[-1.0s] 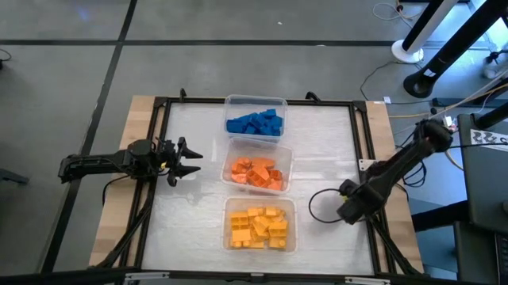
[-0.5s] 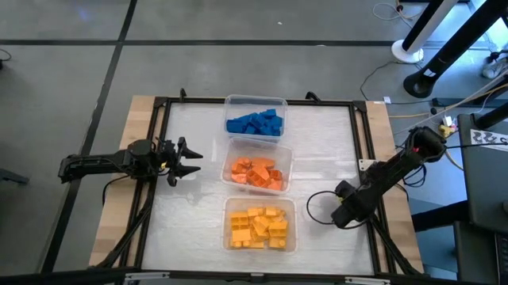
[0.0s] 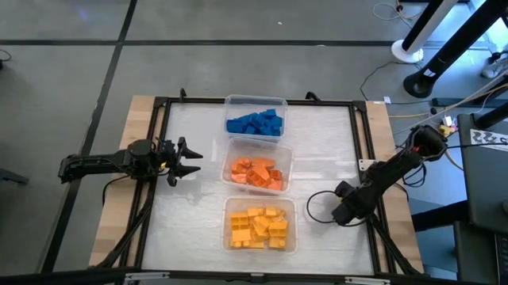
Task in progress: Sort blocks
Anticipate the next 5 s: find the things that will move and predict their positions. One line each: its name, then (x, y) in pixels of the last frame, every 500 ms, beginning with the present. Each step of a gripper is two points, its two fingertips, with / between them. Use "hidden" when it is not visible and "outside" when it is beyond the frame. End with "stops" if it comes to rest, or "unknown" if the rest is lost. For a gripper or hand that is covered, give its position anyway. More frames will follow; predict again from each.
yellow block: hidden hidden hidden (311, 205) (272, 218) (261, 223) stops
robot's right gripper: (353, 208)/(362, 198) (349, 212)/(353, 207) (341, 210)/(346, 205) (320, 207)/(324, 200) (276, 221)/(280, 210) (262, 207)/(265, 196) (306, 151)/(308, 138) (331, 152)/(333, 141) (322, 172)/(322, 160) (327, 179)/(326, 168) (321, 178)/(321, 168)

